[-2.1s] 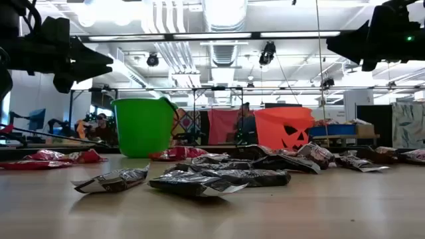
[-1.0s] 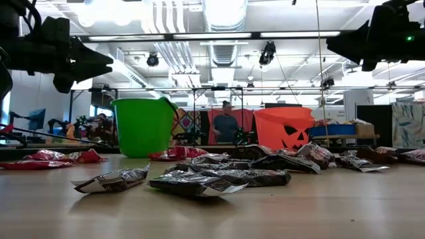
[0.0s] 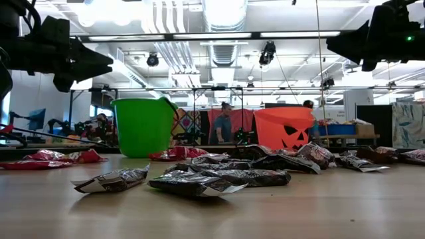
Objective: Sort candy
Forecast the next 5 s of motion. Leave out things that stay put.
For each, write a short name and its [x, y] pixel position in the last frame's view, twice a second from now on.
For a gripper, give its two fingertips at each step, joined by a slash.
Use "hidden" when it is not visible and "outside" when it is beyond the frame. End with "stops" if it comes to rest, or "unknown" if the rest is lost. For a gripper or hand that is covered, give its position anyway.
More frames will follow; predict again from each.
brown candy packet: [316, 155] [316, 155] [316, 155] [316, 155] [316, 155] [316, 155] [316, 155] [314, 155] [301, 134] [278, 81] [283, 87]
robot's left gripper: [112, 69]/[113, 63] [106, 32]/[104, 20] [119, 49]/[121, 39] [130, 48]/[135, 39] [149, 14]/[151, 2] [142, 6]/outside [140, 4]/outside [134, 15]/[133, 6] [133, 17]/[132, 7] [136, 21]/[136, 12] [145, 29]/[147, 19]
robot's right gripper: [323, 51]/[324, 54] [321, 40]/[322, 48] [316, 59]/[321, 65] [310, 42]/[316, 49] [293, 51]/[300, 58] [305, 65]/[330, 75] [315, 133]/[343, 133] [302, 162]/[327, 161] [297, 144]/[306, 145] [265, 78]/[271, 80] [278, 91]/[283, 92]

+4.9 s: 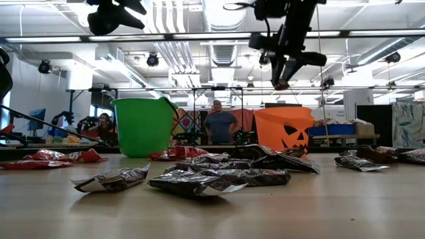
brown candy packet: [282, 85] [286, 95] [286, 96] hidden hidden hidden hidden hidden hidden hidden hidden
robot's left gripper: [144, 27]/[146, 16] [130, 42]/[134, 32] [115, 54]/[121, 44] [115, 54]/[122, 45] [113, 61]/[121, 52] [111, 72]/[120, 63] [90, 101]/[103, 97] [88, 133]/[104, 135] [71, 150]/[87, 153] stops
robot's right gripper: [276, 87]/[280, 88] [280, 97]/[285, 98] [279, 97]/[285, 98] [276, 97]/[288, 98] [273, 80]/[287, 85] [278, 43]/[289, 55] [281, 19]/[292, 38] stops

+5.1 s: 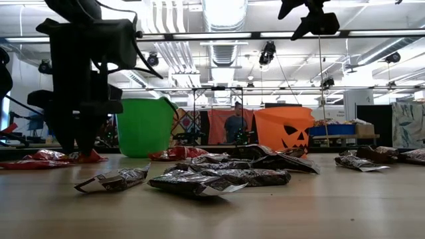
red candy packet: [85, 157] [86, 154] [90, 146] [94, 137] hidden hidden hidden hidden hidden hidden hidden
robot's left gripper: [69, 153]/[84, 157] [67, 158]/[82, 162] [70, 161]/[74, 162] [76, 149]/[76, 149] [83, 110]/[83, 110] outside outside outside outside outside outside
robot's right gripper: [280, 20]/[292, 39] [280, 20]/[292, 39] [280, 20]/[292, 39] [281, 21]/[292, 39] [281, 21]/[292, 39] [281, 21]/[292, 39] [281, 20]/[291, 39] [281, 20]/[292, 40] [281, 20]/[292, 39] [281, 19]/[292, 40] outside/[250, 7]

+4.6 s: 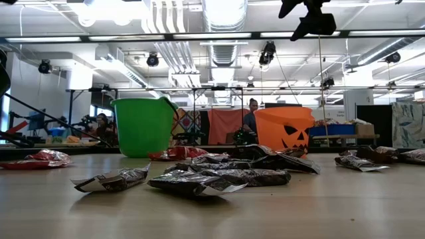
red candy packet: [49, 157] [49, 157] [49, 157] [49, 157] [49, 157] [49, 157] [49, 157] [49, 157] [52, 148] [57, 137] [61, 126]
robot's left gripper: outside outside [95, 41]/[99, 33] [48, 102]/[56, 98] [41, 124]/[51, 122] [44, 127]/[60, 125] [47, 140]/[64, 138] [43, 145]/[60, 144] [42, 155]/[60, 154] [46, 159]/[50, 159] [56, 134]/[56, 134]
robot's right gripper: [281, 19]/[291, 40] outside/[250, 5] outside/[272, 15] outside/[290, 20] outside/[290, 20] [272, 17]/[285, 35] [270, 20]/[284, 39] stops

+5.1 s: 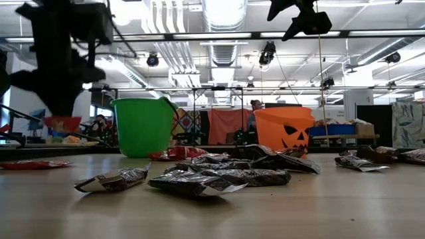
red candy packet: [62, 124] [60, 49] hidden hidden hidden hidden hidden hidden hidden hidden hidden
brown candy packet: [361, 163] [361, 163] [361, 163] [361, 163] [361, 163] [361, 163] [361, 163] [361, 163] [361, 163] [360, 163] [327, 124]
robot's left gripper: [63, 123]/[64, 123] [70, 54]/[70, 54] outside outside outside outside outside outside outside outside [149, 5]/outside
robot's right gripper: [270, 22]/[283, 40] [270, 22]/[283, 40] [270, 22]/[283, 40] [270, 22]/[283, 40] [274, 9]/[287, 31] [297, 21]/[315, 40] [334, 65]/[354, 79] [354, 137]/[383, 143] [343, 163]/[373, 170] [350, 173]/[363, 174] [335, 139]/[335, 139]

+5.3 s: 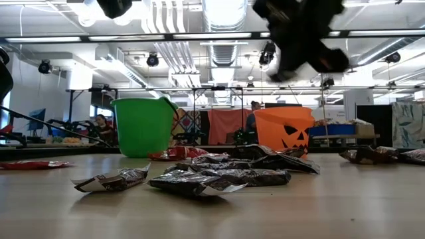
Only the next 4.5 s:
brown candy packet: [284, 75] [230, 54] [221, 66] [240, 69] [234, 60] [217, 44] [212, 36] stops
robot's left gripper: outside [156, 15]/[157, 9] [158, 44]/[160, 40] [158, 49]/[160, 44] [171, 38]/[172, 33] [189, 30]/[190, 19] [203, 32]/[204, 22] [210, 32]/[210, 23] [210, 28]/[210, 28] [210, 29]/[210, 29]
robot's right gripper: [276, 79]/[276, 80] [224, 55]/[224, 55] [215, 66]/[215, 67] [242, 73]/[242, 73] [228, 55]/[228, 56] [211, 39]/[211, 39] [208, 34]/[208, 34] [208, 34]/[208, 34] [208, 35]/[208, 35] [209, 36]/[209, 41]

